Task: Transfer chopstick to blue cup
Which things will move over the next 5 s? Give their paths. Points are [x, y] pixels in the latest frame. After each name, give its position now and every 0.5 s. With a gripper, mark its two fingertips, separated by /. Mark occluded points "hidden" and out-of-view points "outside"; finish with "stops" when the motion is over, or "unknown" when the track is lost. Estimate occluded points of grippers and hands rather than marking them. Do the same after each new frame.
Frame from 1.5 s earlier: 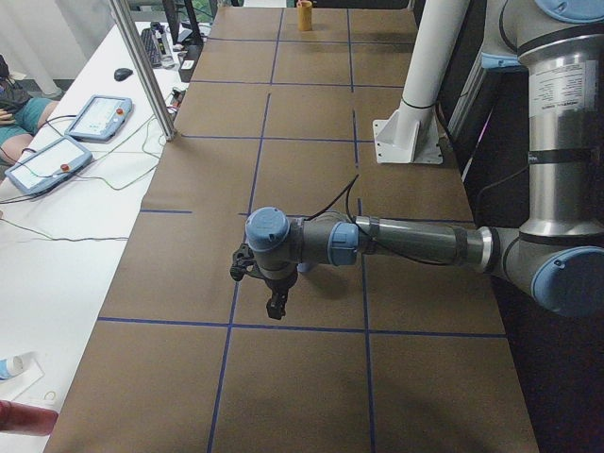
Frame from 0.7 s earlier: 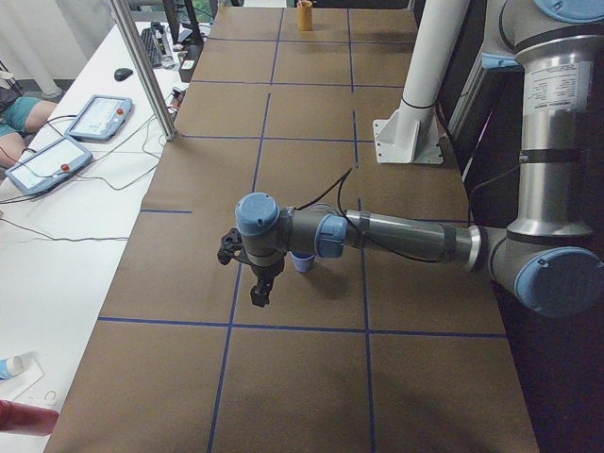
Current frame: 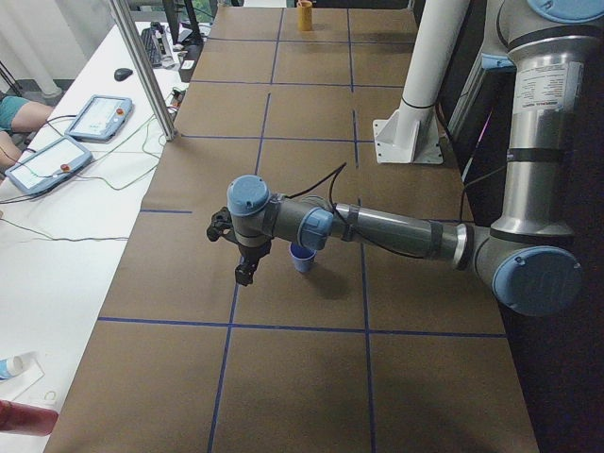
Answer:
blue cup: [303, 257] [303, 257] [303, 257] [302, 255] [300, 250] [298, 245] [297, 196] [297, 147] [298, 126] [301, 129] [302, 130]
robot's left gripper: [250, 281]/[266, 254] [276, 275]/[285, 248] [294, 276]/[301, 250] [299, 276]/[304, 252] [300, 270]/[301, 263] [295, 253]/[295, 252] [286, 188]/[286, 187] [298, 136]/[298, 136] [300, 130]/[300, 129] [302, 134]/[302, 134] [300, 135]/[300, 126]

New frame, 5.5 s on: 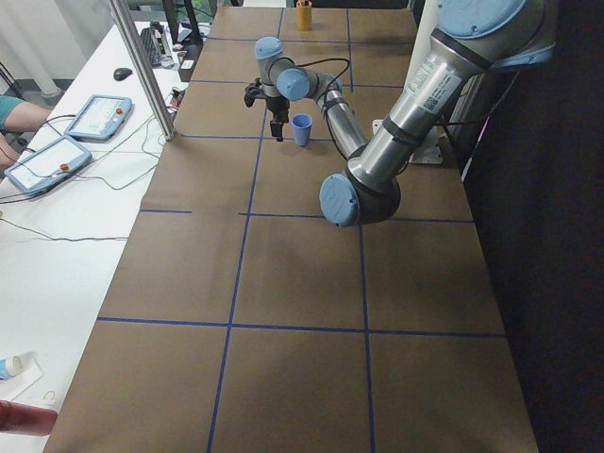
robot's left gripper: [280, 143]/[286, 125] [246, 198]/[259, 177] [259, 279]/[271, 250] [283, 326]/[291, 292] [288, 332]/[295, 298] [288, 332]/[295, 298] [286, 329]/[294, 295] stops
robot's right gripper: [307, 6]/[306, 0] [303, 7]/[304, 0] [307, 7]/[307, 0] [314, 7]/outside outside outside outside outside outside outside outside

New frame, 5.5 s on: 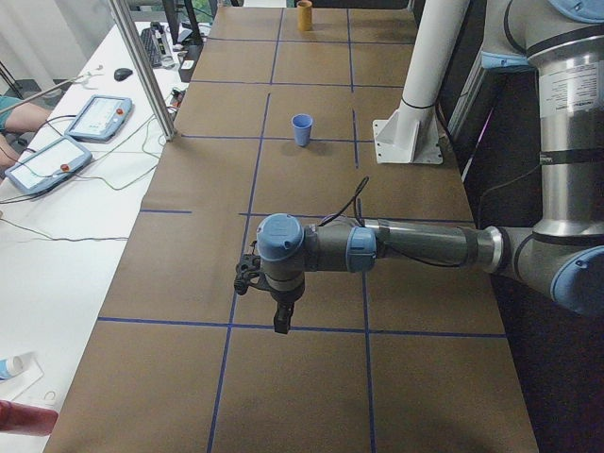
pink chopstick: hidden hidden hidden hidden [294, 58] [295, 70] [296, 86] [297, 101] [298, 109] [298, 116] [298, 116]
robot's right gripper: outside outside outside [278, 14]/[278, 14] [277, 41]/[278, 41] [281, 66]/[282, 65] [282, 80]/[283, 79] [282, 86]/[283, 85] [283, 96]/[284, 95] [285, 103]/[286, 102] [281, 105]/[291, 97]

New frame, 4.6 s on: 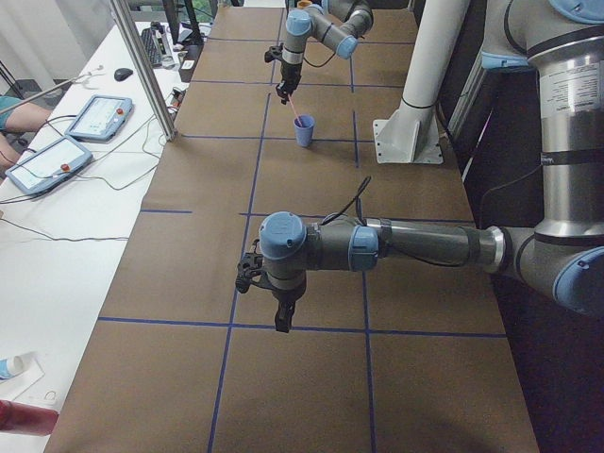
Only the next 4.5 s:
robot's right gripper: [285, 104]/[287, 102] [280, 104]/[291, 95] [272, 89]/[282, 79] [262, 60]/[268, 51] [266, 34]/[267, 25] [288, 10]/[285, 2] [309, 5]/outside stops

